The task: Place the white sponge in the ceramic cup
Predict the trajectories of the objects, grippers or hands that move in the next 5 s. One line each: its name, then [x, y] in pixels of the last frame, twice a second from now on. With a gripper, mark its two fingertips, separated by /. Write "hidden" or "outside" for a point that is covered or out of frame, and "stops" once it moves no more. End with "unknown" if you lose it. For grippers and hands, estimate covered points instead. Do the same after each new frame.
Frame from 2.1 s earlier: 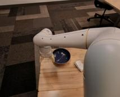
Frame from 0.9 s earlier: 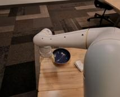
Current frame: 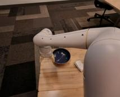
robot's right gripper: [42, 64]/[53, 62] [42, 64]/[53, 62] [42, 64]/[53, 62] [42, 64]/[53, 62] [42, 64]/[53, 62] [47, 63]/[58, 61] [54, 66]/[64, 61] [60, 66]/[69, 59] [60, 66]/[69, 59] [64, 67]/[74, 60] [69, 68]/[78, 62]

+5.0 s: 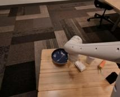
white sponge: [80, 66] [80, 66] [80, 66] [80, 66] [80, 66] [80, 66] [79, 65] [77, 61] [73, 58] [66, 55] [61, 52]
robot's right gripper: [69, 68]/[78, 62] [73, 67]/[81, 61] [75, 67]/[83, 62] [74, 68]/[82, 63] [75, 69]/[82, 63] [76, 68]/[81, 65] [77, 66]/[79, 65] [75, 62]/[77, 60] [71, 60]/[73, 58] [64, 58]/[65, 56] [57, 52]/[58, 50]

